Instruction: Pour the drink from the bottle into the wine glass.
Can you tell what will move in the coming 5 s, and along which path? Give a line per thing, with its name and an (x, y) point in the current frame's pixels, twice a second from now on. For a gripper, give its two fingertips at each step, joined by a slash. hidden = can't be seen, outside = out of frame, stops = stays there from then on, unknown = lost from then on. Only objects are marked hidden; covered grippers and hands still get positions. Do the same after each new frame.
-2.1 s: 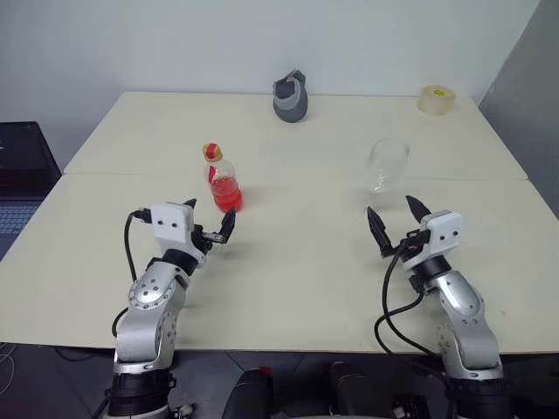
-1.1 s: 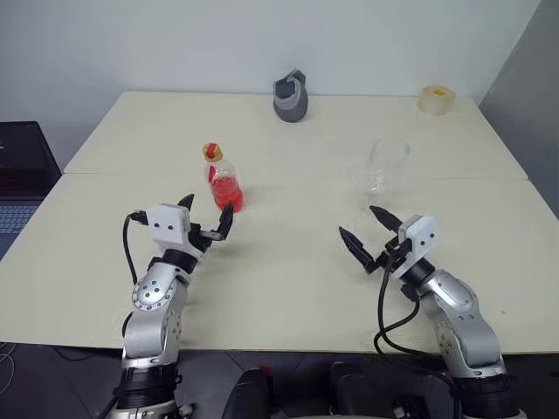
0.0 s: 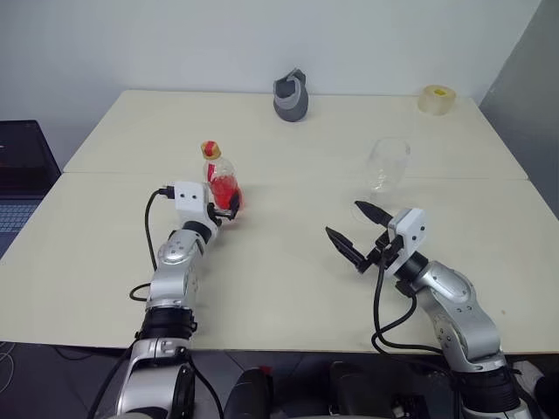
plastic bottle of red drink: (223, 181) (227, 183) (250, 194) (307, 223) (331, 239) (332, 242) (333, 245) (333, 240) (336, 234) stops
yellow and red bottle cap: (211, 152) (217, 154) (243, 165) (313, 195) (339, 212) (343, 216) (346, 218) (347, 212) (350, 206) stops
left gripper: (202, 184)/(238, 190) (216, 178)/(249, 184) (242, 186)/(268, 196) (312, 216)/(325, 236) (339, 234)/(348, 257) (341, 237)/(349, 259) (341, 237)/(348, 260) (341, 232)/(350, 254) (343, 226)/(353, 247) stops
right gripper: (326, 227)/(355, 201) (326, 229)/(355, 202) (325, 235)/(354, 205) (318, 230)/(349, 199) (316, 219)/(346, 192) (325, 220)/(338, 201) (333, 225)/(340, 202) (329, 212)/(343, 192) (329, 202)/(346, 190) (332, 205)/(350, 190) (331, 212)/(353, 187)

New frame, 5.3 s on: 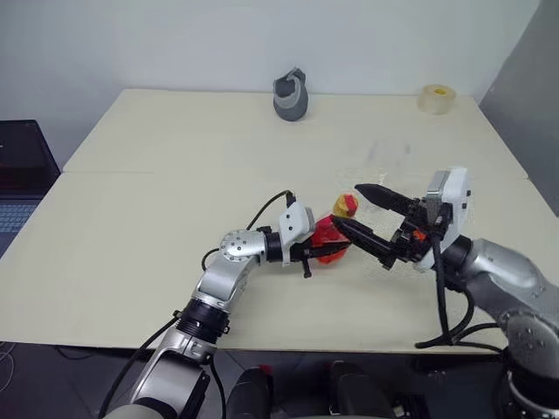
yellow and red bottle cap: (346, 205) (353, 202) (350, 202) (349, 200) (350, 199) (348, 197) (347, 193) (346, 192) (342, 190) (345, 197) (339, 197)
left gripper: (339, 222)/(351, 244) (344, 219)/(356, 240) (343, 219)/(354, 241) (342, 218)/(354, 240) (343, 216)/(355, 238) (340, 215)/(354, 236) (340, 213)/(354, 234) (339, 214)/(353, 235) (335, 211)/(349, 231) (337, 219)/(351, 240) (335, 214)/(348, 235)
right gripper: (330, 216)/(355, 186) (339, 204)/(370, 181) (346, 212)/(376, 186) (333, 202)/(364, 178) (331, 201)/(363, 178) (331, 203)/(360, 180) (331, 202)/(358, 180) (331, 198)/(352, 182) (328, 195)/(346, 181) (330, 201)/(348, 189) (324, 203)/(343, 188)

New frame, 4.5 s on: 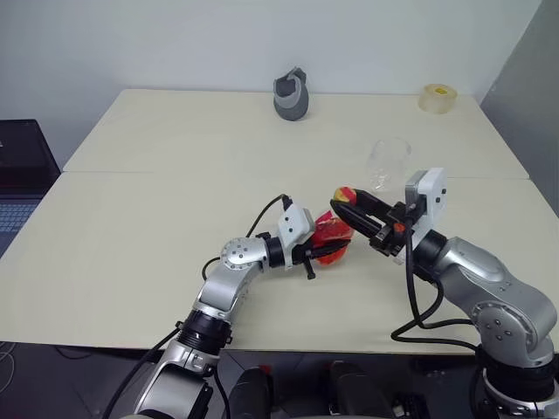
plastic bottle of red drink: (333, 230) (329, 226) (329, 228) (329, 230) (330, 232) (331, 233) (333, 234) (334, 230) (334, 223) (334, 215) (266, 193)
yellow and red bottle cap: (345, 197) (339, 197) (338, 200) (338, 203) (341, 204) (362, 204) (382, 204) (411, 227) (418, 254) (425, 280) (430, 288)
left gripper: (337, 219)/(351, 240) (335, 214)/(348, 235) (334, 217)/(347, 237) (333, 219)/(346, 240) (334, 221)/(346, 242) (337, 222)/(349, 243) (341, 223)/(352, 244) (343, 220)/(354, 241) (341, 212)/(353, 233) (339, 205)/(352, 225) (258, 184)/(279, 196)
right gripper: (330, 201)/(348, 189) (324, 203)/(343, 188) (318, 208)/(339, 189) (313, 213)/(335, 191) (313, 214)/(336, 191) (337, 208)/(356, 192) (360, 202)/(375, 192) (396, 221)/(412, 213) (408, 246)/(432, 233) (421, 270)/(452, 253) (337, 252)/(362, 223)

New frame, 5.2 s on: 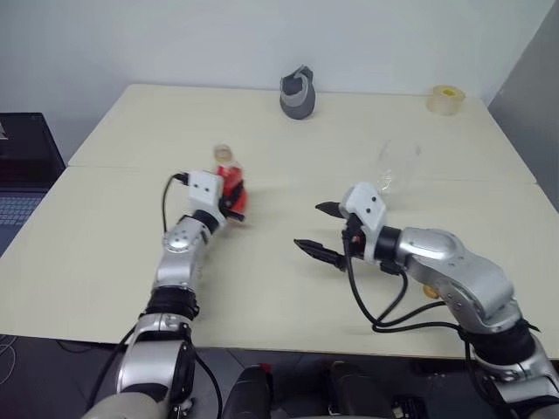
plastic bottle of red drink: (231, 182) (201, 176) (190, 176) (191, 176) (186, 177) (186, 177) (185, 177) (181, 178) (184, 177) stops
clear wine glass: (390, 179) (387, 178) (384, 178) (386, 179) (383, 177) (383, 177) (380, 177) (355, 176) (288, 180) stops
left gripper: (218, 174)/(243, 182) (190, 175)/(222, 180) (174, 187)/(212, 192) (178, 208)/(215, 216) (255, 199)/(279, 224) (287, 215)/(299, 251) (281, 214)/(293, 251) (251, 215)/(268, 249) (222, 207)/(245, 237) (210, 212)/(238, 236) (183, 217)/(219, 232)
right gripper: (293, 240)/(315, 206) (280, 243)/(302, 209) (272, 251)/(294, 216) (298, 250)/(325, 222) (346, 217)/(382, 207) (353, 197)/(389, 192) (358, 188)/(387, 187) (342, 192)/(356, 190) (280, 196)/(292, 192) (290, 233)/(304, 216) (300, 267)/(316, 233)

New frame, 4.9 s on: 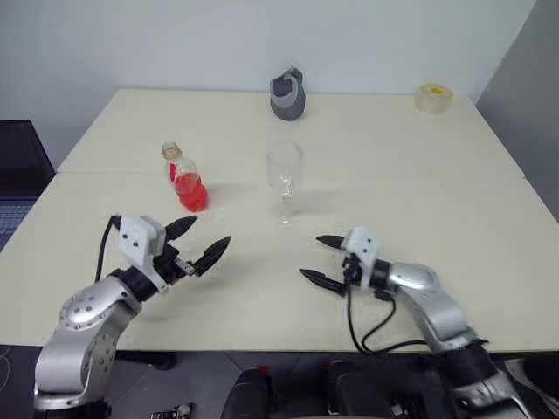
plastic bottle of red drink: (185, 177) (189, 176) (187, 176) (194, 179) (227, 136) (244, 124) (246, 124) stops
left gripper: (197, 217)/(231, 237) (159, 206)/(198, 212) (171, 183)/(208, 188) (180, 177)/(209, 183) (212, 134)/(238, 146) (234, 127)/(247, 126) (243, 135)/(243, 112) (243, 131)/(246, 107) stops
right gripper: (300, 270)/(316, 238) (298, 260)/(315, 222) (291, 258)/(311, 220) (290, 254)/(312, 215) (294, 214)/(325, 183) (288, 197)/(322, 169) (281, 192)/(317, 167) (284, 194)/(320, 170) (288, 196)/(325, 172) (285, 197)/(321, 172) (283, 198)/(318, 171)

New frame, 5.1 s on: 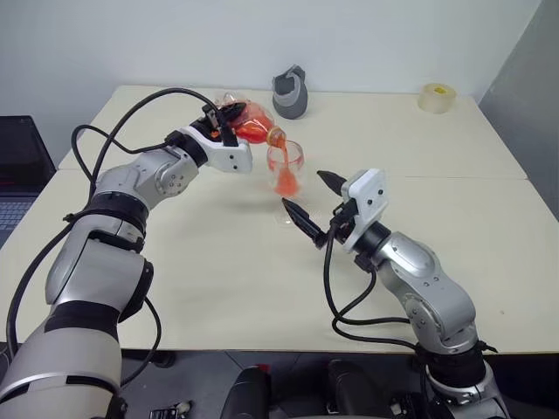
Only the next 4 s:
plastic bottle of red drink: (248, 120) (247, 116) (245, 110) (243, 109) (244, 112) (248, 117) (235, 131) (191, 169) (187, 176)
left gripper: (241, 128)/(246, 104) (240, 123)/(247, 99) (236, 117)/(244, 92) (233, 117)/(241, 92) (236, 120)/(243, 95) (240, 125)/(247, 101) (229, 137)/(237, 119) (176, 167)/(202, 170) (171, 179)/(205, 185)
right gripper: (282, 198)/(317, 171) (283, 205)/(318, 178) (282, 206)/(316, 179) (280, 207)/(314, 180) (278, 208)/(312, 181) (278, 209)/(312, 182) (274, 217)/(305, 186) (267, 235)/(290, 196) (269, 238)/(291, 201)

